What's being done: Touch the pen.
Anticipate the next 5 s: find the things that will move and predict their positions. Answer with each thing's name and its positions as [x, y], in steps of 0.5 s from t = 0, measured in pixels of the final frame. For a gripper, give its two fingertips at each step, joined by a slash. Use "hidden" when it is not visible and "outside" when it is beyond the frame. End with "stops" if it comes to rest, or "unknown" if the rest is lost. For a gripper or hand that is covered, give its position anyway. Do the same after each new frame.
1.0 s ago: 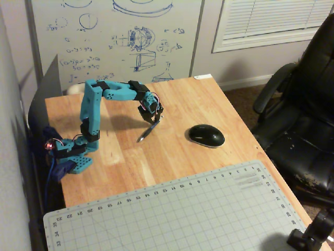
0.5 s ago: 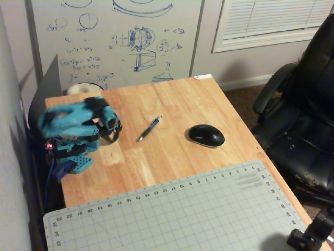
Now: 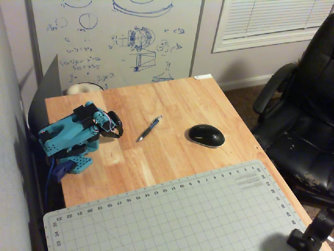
blue and silver pen: [150, 129] [150, 129] [151, 129] [152, 129] [152, 130] [155, 131] stops
gripper: [120, 137]/[118, 138] [127, 125]/[126, 127] [137, 126]/[136, 127] [147, 126]/[145, 127] [153, 126]/[151, 127] [153, 124]/[151, 125] [157, 125]/[155, 127] [160, 130]/[158, 131] stops

